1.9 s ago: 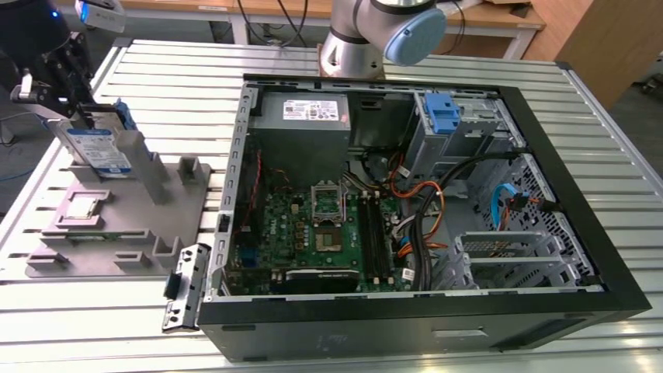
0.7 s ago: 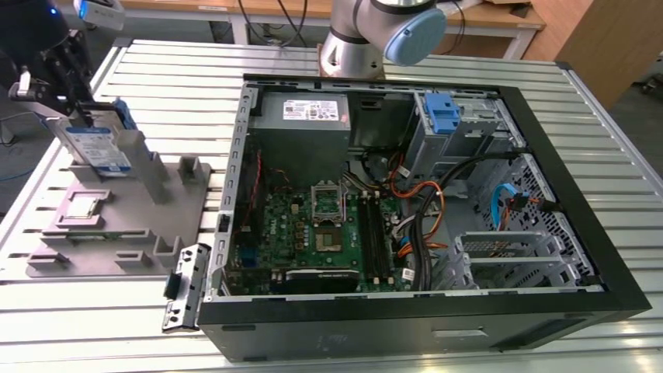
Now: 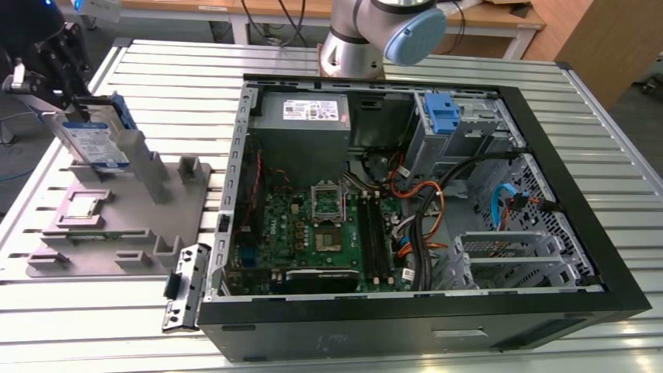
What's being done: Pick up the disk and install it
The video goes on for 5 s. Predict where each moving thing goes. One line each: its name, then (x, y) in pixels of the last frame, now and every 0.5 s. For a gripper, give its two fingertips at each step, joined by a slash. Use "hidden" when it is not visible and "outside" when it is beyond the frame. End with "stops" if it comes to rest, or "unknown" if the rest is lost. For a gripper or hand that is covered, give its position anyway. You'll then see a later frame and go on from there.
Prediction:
hard disk in blue caddy: (101, 138) (97, 134) (95, 130) (94, 127) (92, 123) (92, 123) (91, 122) (90, 120) (89, 119) stops
gripper: (88, 111)/(81, 124) (85, 107)/(78, 120) (83, 102)/(76, 115) (80, 98)/(72, 111) (79, 96)/(72, 110) (79, 96)/(71, 109) (78, 95)/(71, 108) (76, 92)/(69, 105) stops

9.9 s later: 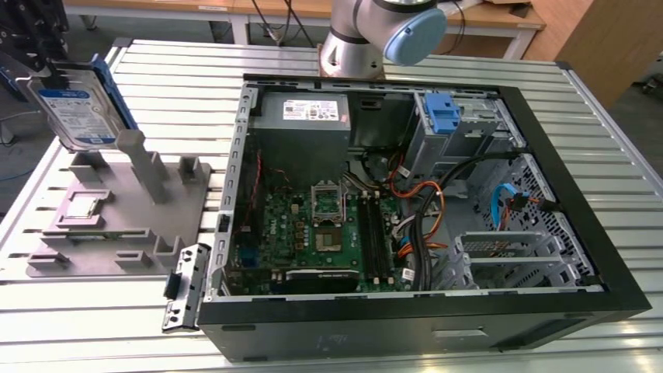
hard disk in blue caddy: (81, 106) (80, 105) (79, 104) (78, 102) (76, 99) (76, 97) stops
gripper: (68, 79)/(60, 92) (67, 77)/(59, 91) (66, 76)/(58, 90) (65, 74)/(57, 87) (63, 71)/(54, 84) (62, 69)/(53, 82) stops

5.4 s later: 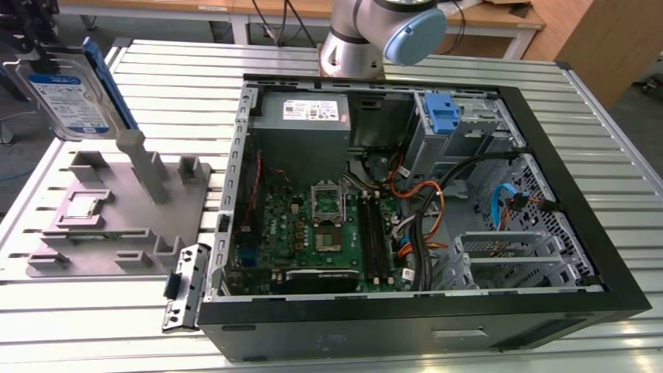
hard disk in blue caddy: (73, 93) (72, 92) (71, 92) (71, 91) (71, 91) (71, 90) (70, 89) (69, 87) (66, 83) (63, 77) (59, 70)
gripper: (59, 64)/(50, 77) (58, 63)/(49, 76) (58, 63)/(49, 76) (57, 62)/(48, 75) (57, 61)/(48, 74) (57, 61)/(48, 74) (56, 60)/(47, 73) (54, 56)/(45, 70) (51, 52)/(42, 65) (47, 46)/(38, 59) (42, 38)/(32, 51)

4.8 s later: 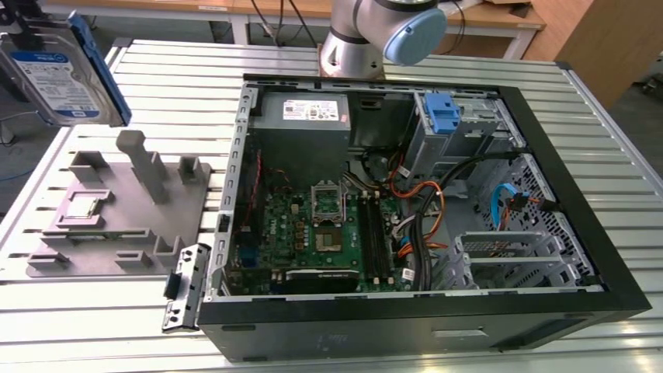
hard disk in blue caddy: (61, 74) (57, 66) (53, 58) (50, 52) (47, 47) (44, 42) (41, 36) (38, 30) (34, 23) (31, 17) (28, 12)
gripper: (44, 41)/(34, 54) (39, 32)/(28, 45) (33, 23)/(22, 36) (28, 15)/(17, 28) (24, 9)/(13, 22) (21, 4)/(9, 17) outside/(5, 10) outside outside outside outside

